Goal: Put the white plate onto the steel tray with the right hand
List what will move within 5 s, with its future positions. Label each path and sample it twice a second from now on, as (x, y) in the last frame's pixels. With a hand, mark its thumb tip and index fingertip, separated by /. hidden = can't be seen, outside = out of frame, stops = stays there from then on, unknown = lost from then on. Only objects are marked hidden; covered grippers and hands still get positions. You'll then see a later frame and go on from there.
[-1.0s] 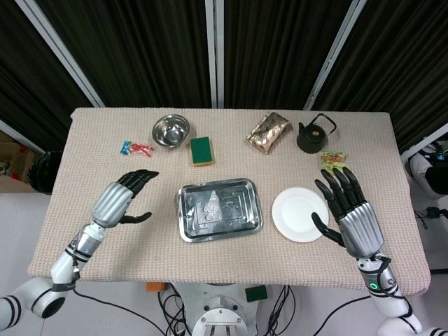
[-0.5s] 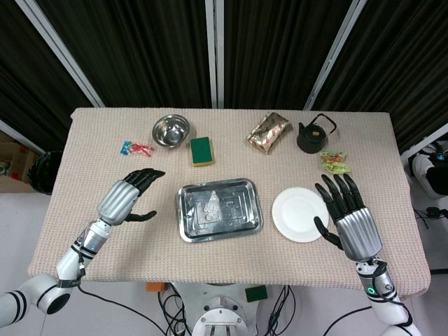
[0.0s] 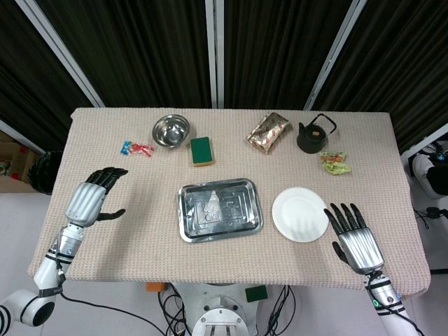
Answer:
white round plate: (300, 214) (300, 214) (300, 214) (299, 211) (299, 211) (297, 207) (272, 202) (228, 197) (212, 193) (214, 201) (216, 208)
left robot hand: (125, 210)/(127, 171) (120, 209)/(122, 173) (119, 210)/(121, 174) (119, 211)/(121, 174) (118, 210)/(121, 174) (117, 210)/(119, 174) (109, 207)/(110, 171) (95, 204)/(93, 168) (92, 205)/(89, 168) (93, 206)/(90, 170) (94, 207)/(92, 171)
right robot hand: (334, 242)/(325, 209) (320, 249)/(312, 217) (310, 241)/(305, 221) (307, 238)/(303, 222) (306, 234)/(303, 221) (306, 226)/(305, 215) (285, 217)/(284, 208) (243, 211)/(239, 202) (227, 207)/(221, 198) (229, 219)/(224, 209) (233, 228)/(226, 218)

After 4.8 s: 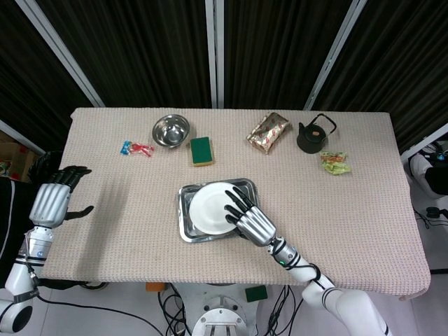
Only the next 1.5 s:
right robot hand: (232, 228)/(226, 217) (233, 229)/(227, 218) (237, 235)/(220, 211) (246, 237)/(224, 202)

